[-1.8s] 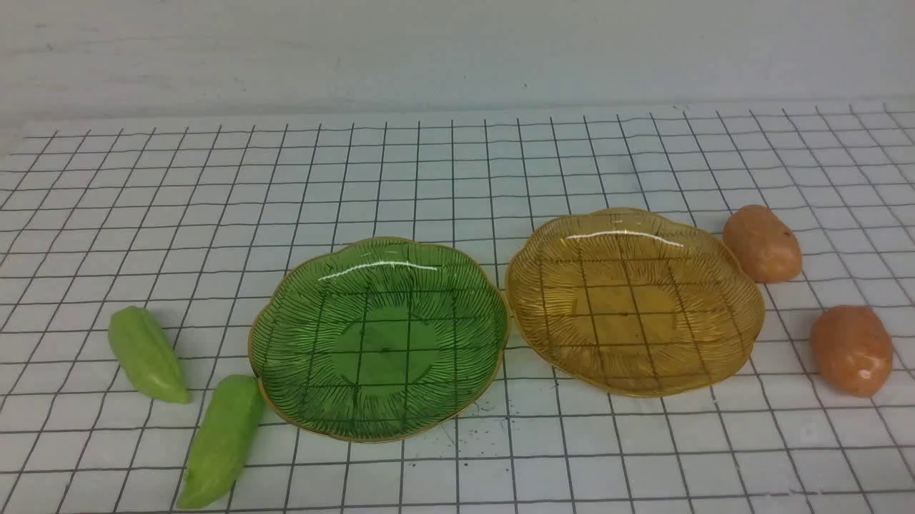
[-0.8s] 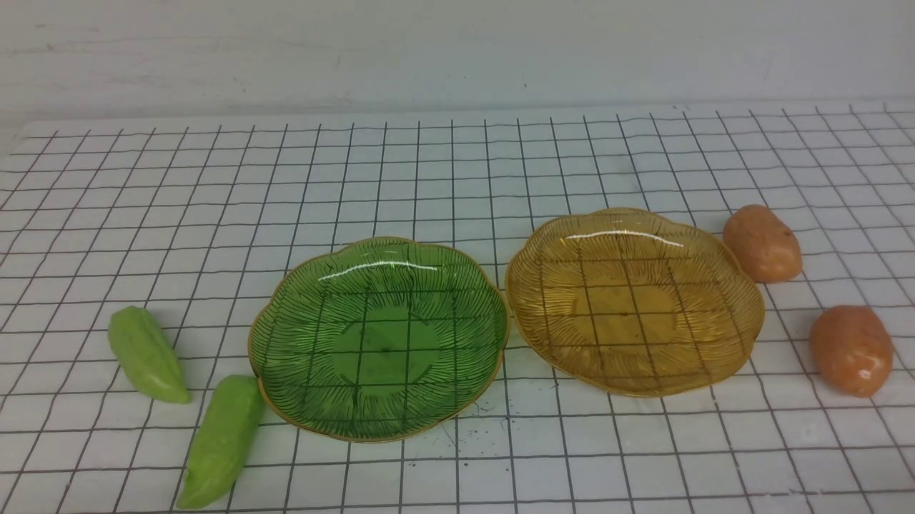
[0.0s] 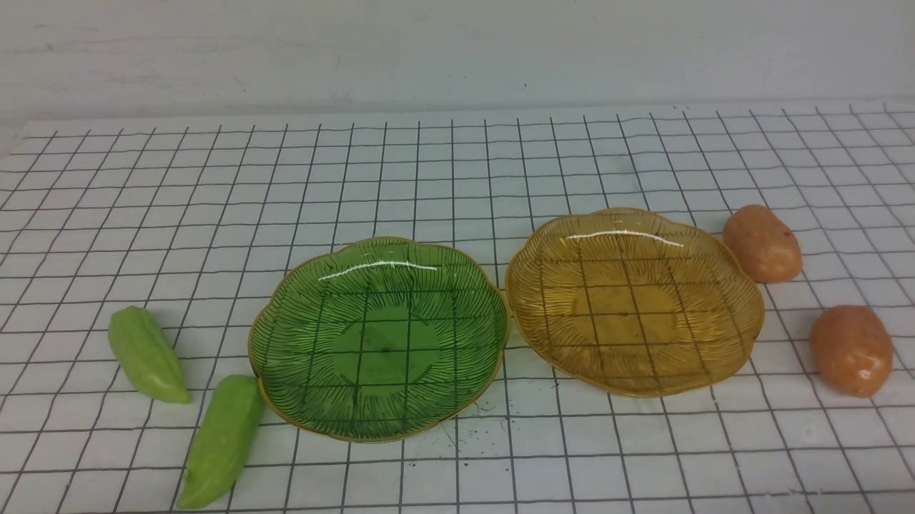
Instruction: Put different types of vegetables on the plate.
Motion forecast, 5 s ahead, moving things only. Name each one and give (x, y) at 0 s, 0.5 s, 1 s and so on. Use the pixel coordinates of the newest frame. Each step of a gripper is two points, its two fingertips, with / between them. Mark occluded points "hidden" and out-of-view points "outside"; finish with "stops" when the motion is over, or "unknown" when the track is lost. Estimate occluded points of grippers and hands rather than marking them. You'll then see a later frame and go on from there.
brown potato: (852, 350) (852, 350) (852, 350) (852, 350) (866, 341) (856, 327) (775, 328) (695, 328) (645, 329) stops
robot's left gripper: outside (150, 499)/(150, 499) outside outside stops
robot's right gripper: outside outside outside (854, 309)/outside (820, 363)/(900, 373) (869, 269)/outside (624, 313)/(678, 302) (609, 296)/(680, 280) (773, 170)/(788, 168) (749, 217)/(799, 214) (723, 233)/(783, 237)

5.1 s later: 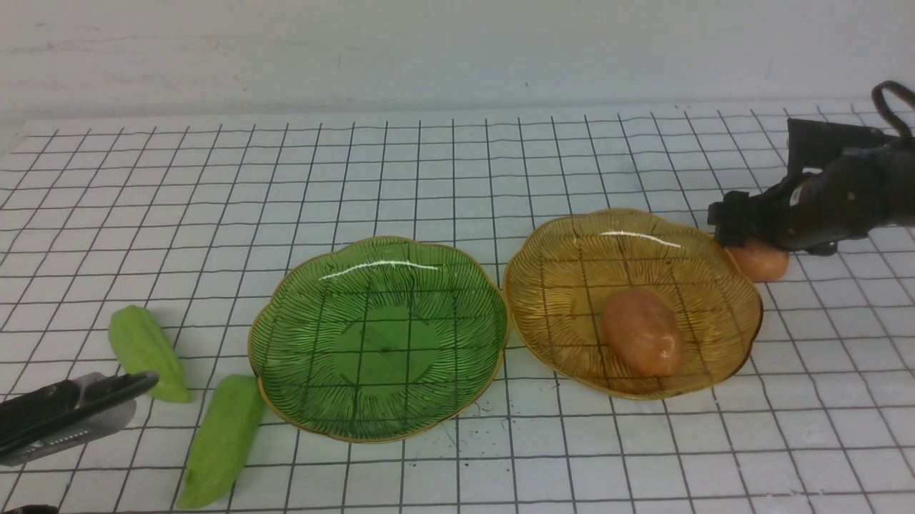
brown potato: (755, 246) (746, 260) (737, 275) (727, 288) (717, 302) (708, 314) stops
green gourd: (222, 441) (222, 441) (222, 441) (222, 441) (222, 441) (221, 441) (211, 443) (250, 369) (346, 317) (400, 354) (403, 353)
robot's left gripper: outside outside outside outside (116, 480)/(162, 476) (167, 469)/(221, 464) (191, 492)/(243, 489) (153, 426)/(197, 426) (361, 352)/(405, 356) (263, 246)/(315, 254) (83, 336)/(86, 335)
robot's right gripper: (726, 233)/(780, 237) (782, 186)/(846, 185) (697, 265)/(758, 259) (685, 290)/(762, 277) (696, 327)/(728, 322) (826, 437)/(826, 437) (849, 432)/(849, 432) (850, 431)/(850, 431) (851, 421)/(851, 421) stops

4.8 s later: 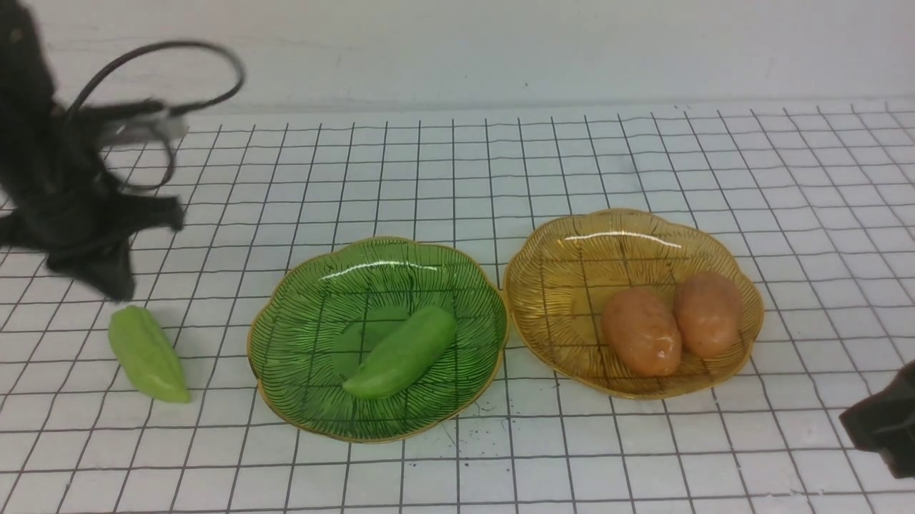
green gourd: (147, 354) (150, 354) (187, 346) (263, 330) (338, 313) (376, 307) stops
robot's left gripper: (127, 292)/(128, 292) (105, 348)/(140, 335) (115, 376)/(160, 356) (178, 294)/(220, 285) (334, 305)/(383, 314) (345, 292)/(362, 296) (353, 290)/(353, 290) (330, 222)/(330, 222) (192, 139)/(192, 139) (60, 444)/(60, 444) outside
robot's right gripper: (859, 427)/(860, 427) (851, 403)/(851, 403) (846, 390)/(847, 390) (839, 378)/(839, 378) outside outside outside outside outside outside outside

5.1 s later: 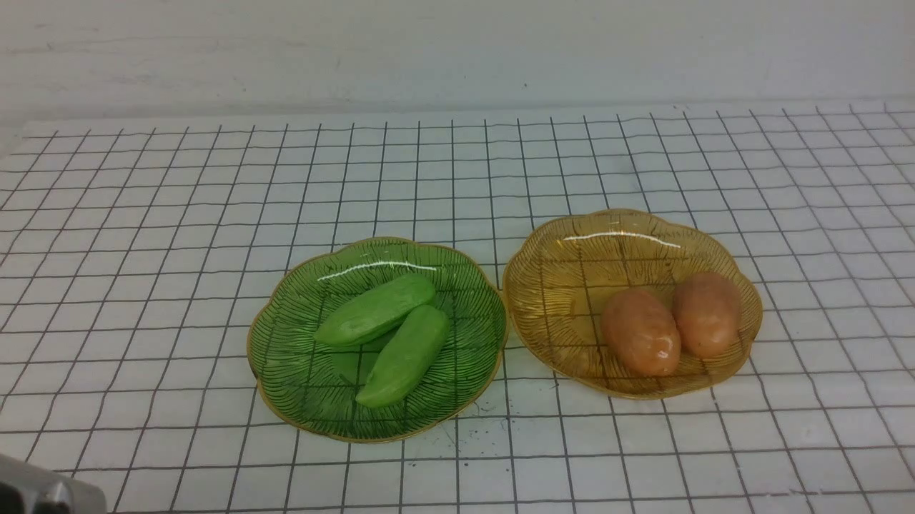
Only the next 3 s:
robot's left gripper: outside outside (115, 486)/(115, 486) outside outside stops

